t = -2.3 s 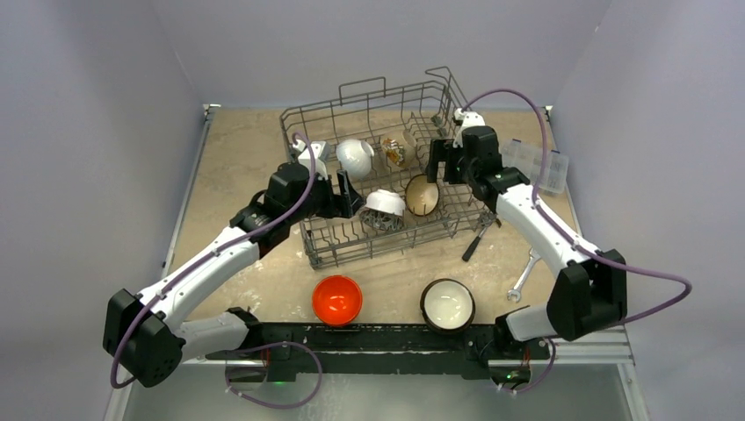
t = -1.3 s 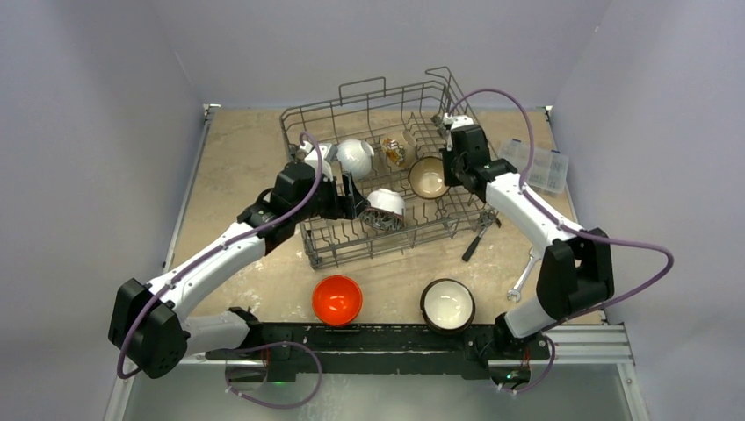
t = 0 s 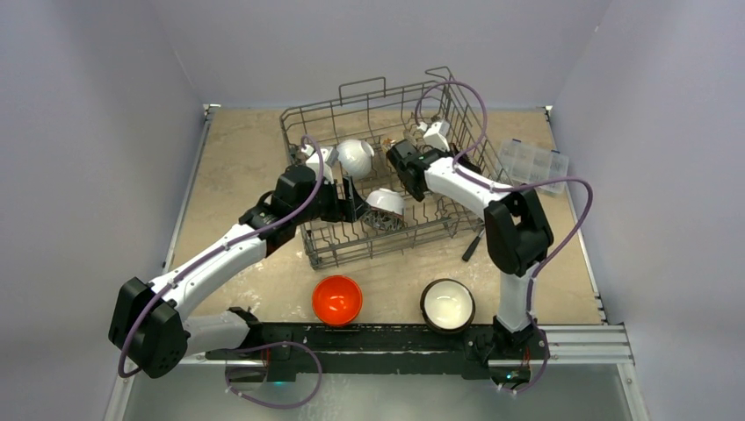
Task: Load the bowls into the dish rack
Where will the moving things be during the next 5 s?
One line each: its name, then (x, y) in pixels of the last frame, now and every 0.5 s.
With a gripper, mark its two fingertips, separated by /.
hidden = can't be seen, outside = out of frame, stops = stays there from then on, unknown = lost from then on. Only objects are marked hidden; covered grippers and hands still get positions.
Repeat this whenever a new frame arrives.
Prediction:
dark brown bowl with beige interior: hidden (461, 178) (462, 185) hidden (461, 190) (461, 190) (464, 187) (470, 181) (475, 176) stops
white bowl: (385, 204) (385, 204) hidden (384, 206) (384, 206) hidden hidden hidden hidden (405, 199) (407, 198)
pink patterned bowl: (382, 217) (382, 217) (380, 219) (380, 219) (380, 219) (380, 219) (384, 217) (394, 214) (401, 212) stops
robot's left gripper: (347, 204)/(369, 207) (346, 203)/(369, 206) (346, 203)/(369, 206) (346, 203)/(369, 206) (374, 188)/(393, 192) (456, 196)/(466, 196) (470, 196)/(481, 194) (477, 187)/(489, 185) (473, 182)/(485, 179) (448, 162)/(461, 159) (442, 162)/(457, 160)
robot's right gripper: (479, 169)/(480, 169) (467, 181)/(476, 176) (451, 185)/(463, 179) (429, 177)/(459, 171) (443, 139)/(475, 142) (462, 131)/(493, 141) (462, 135)/(492, 143) (458, 137)/(488, 144) (463, 138)/(494, 145) (492, 143)/(518, 155) (494, 134)/(520, 144)

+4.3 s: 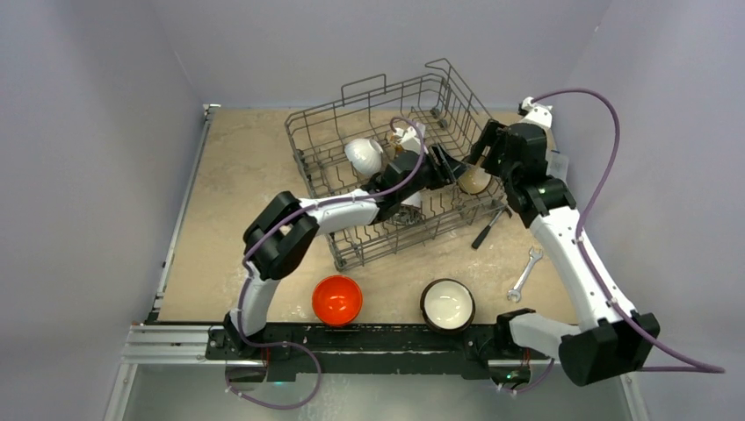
grey wire dish rack: (392, 171) (395, 171) (397, 171) (395, 171) (381, 170) (372, 169) stops
dark brown bowl with beige interior: (474, 176) (475, 173) (477, 170) (474, 171) (455, 181) (442, 187) (445, 188) (445, 188) (437, 182) (434, 176) (436, 174)
white bowl: (404, 199) (406, 198) (408, 198) (404, 198) hidden hidden hidden (364, 201) stops
pink patterned bowl: (400, 212) (403, 211) (406, 211) (402, 211) (378, 213) (362, 214) stops
round white bowl: (364, 157) (365, 157) (365, 157) (363, 157) (348, 155) (339, 153) stops
beige floral bowl: (405, 144) hidden hidden hidden (382, 147) (382, 147) (382, 147) (382, 147) hidden hidden (382, 147)
robot's left gripper: (455, 170)/(468, 167) (445, 156)/(459, 154) (439, 172)/(454, 170) (436, 173)/(452, 171) (434, 174)/(450, 172) (451, 181)/(464, 180) (461, 183)/(463, 183) (444, 182)/(446, 182) (433, 187)/(435, 187) (406, 198)/(413, 197) (415, 168)/(427, 169)
robot's right gripper: (475, 146)/(504, 156) (495, 137)/(520, 148) (502, 116)/(532, 126) (492, 128)/(517, 136) (465, 149)/(482, 154) (454, 156)/(470, 162) stops

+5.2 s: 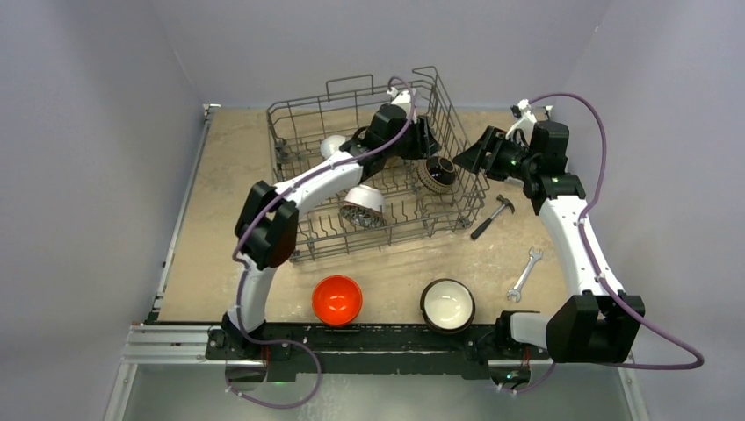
grey wire dish rack: (372, 169) (372, 169) (364, 182) stops
dark brown bowl with beige interior: (436, 174) (438, 177) (435, 205) (436, 209) (437, 212) stops
white bowl: (364, 201) (364, 201) (356, 215) (356, 215) (356, 215) (356, 215) (356, 215) (356, 215) (356, 215) (361, 205) (385, 185)
beige floral bowl: (382, 147) hidden hidden hidden hidden (382, 162) (382, 162) (382, 162) (382, 162) hidden hidden
robot's left gripper: (427, 147)/(439, 148) (435, 158)/(446, 158) (437, 180)/(445, 180) (434, 194)/(441, 195) (420, 189)/(432, 192) (332, 180)/(358, 178) (281, 204)/(313, 192) (278, 208)/(311, 196) (280, 208)/(312, 197) (284, 212)/(315, 201) (299, 214)/(327, 205)
robot's right gripper: (453, 159)/(469, 164) (453, 159)/(470, 164) (453, 155)/(472, 160) (463, 154)/(478, 157) (462, 140)/(491, 145) (387, 165)/(415, 153) (345, 217)/(369, 197) (343, 215)/(366, 195) (343, 216)/(357, 202) (348, 208)/(363, 195) (363, 182)/(382, 172)

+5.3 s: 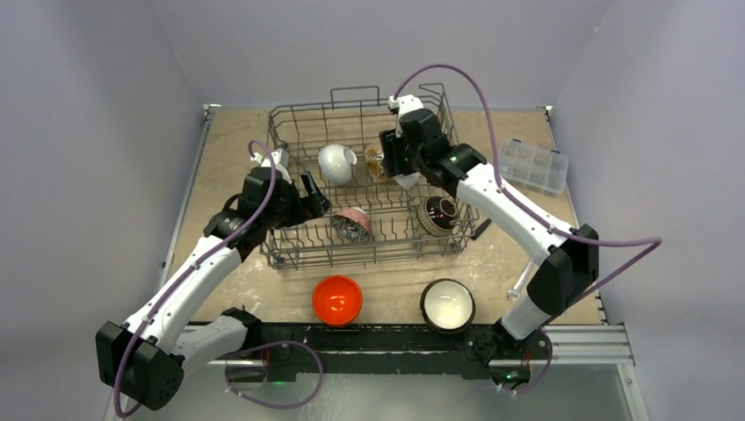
white bowl: (405, 174) (420, 171) (426, 184) (428, 186) (430, 188) (430, 188) (430, 188) (430, 188) (430, 188) hidden (430, 184)
pink patterned bowl: (352, 224) (352, 224) (352, 224) (352, 224) (352, 224) (352, 224) (354, 224) (342, 210) (323, 188) (298, 169) (263, 173)
robot's left gripper: (302, 212)/(330, 204) (305, 215)/(333, 207) (306, 215)/(334, 208) (311, 215)/(338, 207) (334, 220)/(354, 211) (347, 217)/(363, 208) (351, 212)/(357, 207) (349, 203)/(350, 202) (331, 185)/(332, 184) (310, 167)/(312, 166) (279, 173)/(281, 173)
robot's right gripper: (386, 162)/(407, 156) (407, 158)/(429, 153) (413, 174)/(432, 169) (415, 178)/(434, 173) (405, 163)/(438, 157) (398, 166)/(433, 159) (392, 168)/(426, 161) (382, 180)/(414, 170) (367, 182)/(395, 168) (330, 199)/(350, 176) (302, 201)/(314, 176)

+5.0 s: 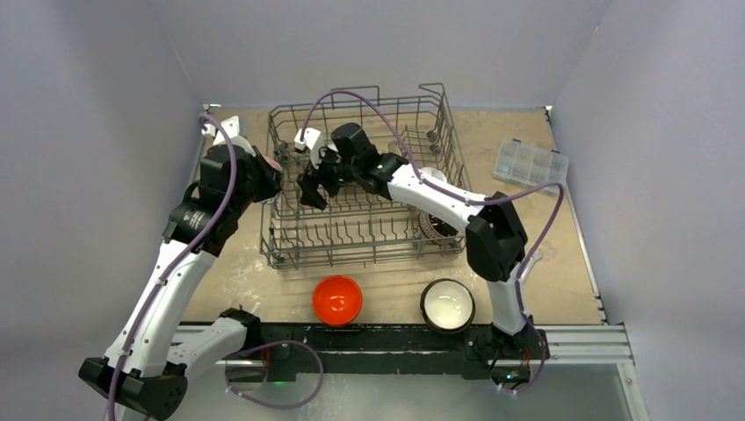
grey wire dish rack: (364, 183) (364, 183) (365, 184) (366, 189) (368, 193) (371, 196) (375, 199) stops
dark brown bowl with beige interior: (440, 223) (440, 223) hidden hidden hidden hidden hidden (451, 240) hidden hidden hidden
white bowl: (430, 184) (430, 184) (430, 185) (432, 189) (433, 193) (436, 195) (440, 198) stops
pink patterned bowl: (263, 173) (259, 172) (258, 173) (258, 178) (258, 193) (257, 209) (255, 216) stops
round white bowl: (336, 163) hidden hidden (338, 170) (339, 175) (340, 177) (343, 180) stops
beige floral bowl: (382, 162) (382, 162) (382, 162) (385, 166) (386, 170) (388, 173) (390, 176) stops
robot's left gripper: (279, 173)/(281, 173) (272, 173)/(273, 172) (271, 173)/(273, 173) (270, 174)/(272, 174) (276, 191)/(277, 191) (269, 199)/(271, 198) (270, 204)/(272, 203) stops
robot's right gripper: (302, 201)/(313, 176) (297, 211)/(304, 193) (298, 200)/(298, 199) (301, 211)/(301, 210) (302, 212)/(302, 212) (307, 218)/(307, 217) (307, 225)/(316, 205) (283, 230)/(291, 203) (281, 235)/(286, 214) (277, 227)/(278, 221) (284, 222)/(285, 221)

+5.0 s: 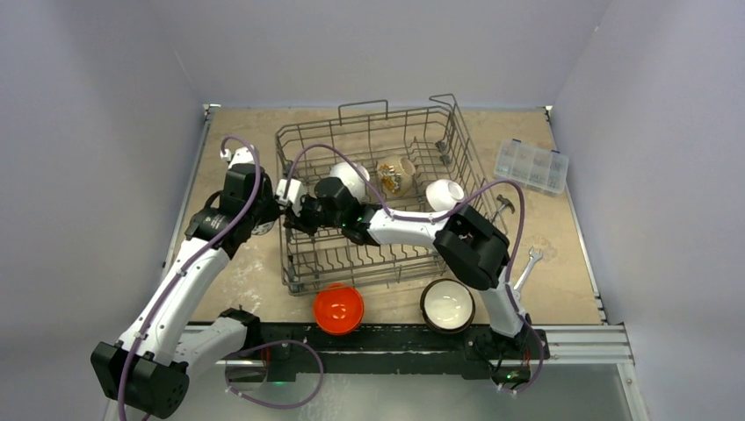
pink patterned bowl: (258, 217) (264, 222) (274, 210) (288, 185) (301, 160) (362, 175) (404, 191) (435, 216) (435, 226) (430, 220) (428, 222)
robot's left gripper: (275, 205)/(277, 204) (283, 210)/(285, 210) (283, 211)/(285, 210) (275, 184)/(276, 184) (309, 159)/(310, 158) (381, 176)/(382, 176) (406, 192)/(407, 191) (438, 215)/(439, 214) (436, 223)/(437, 223) (431, 217)/(432, 216) (428, 221)/(429, 220)
robot's right gripper: (285, 222)/(285, 221) (293, 220)/(294, 219) (293, 222)/(294, 218) (292, 221)/(312, 189) (331, 197)/(357, 172) (367, 197)/(396, 178) (399, 211)/(430, 196) (419, 203)/(450, 189) (410, 205)/(442, 190) stops

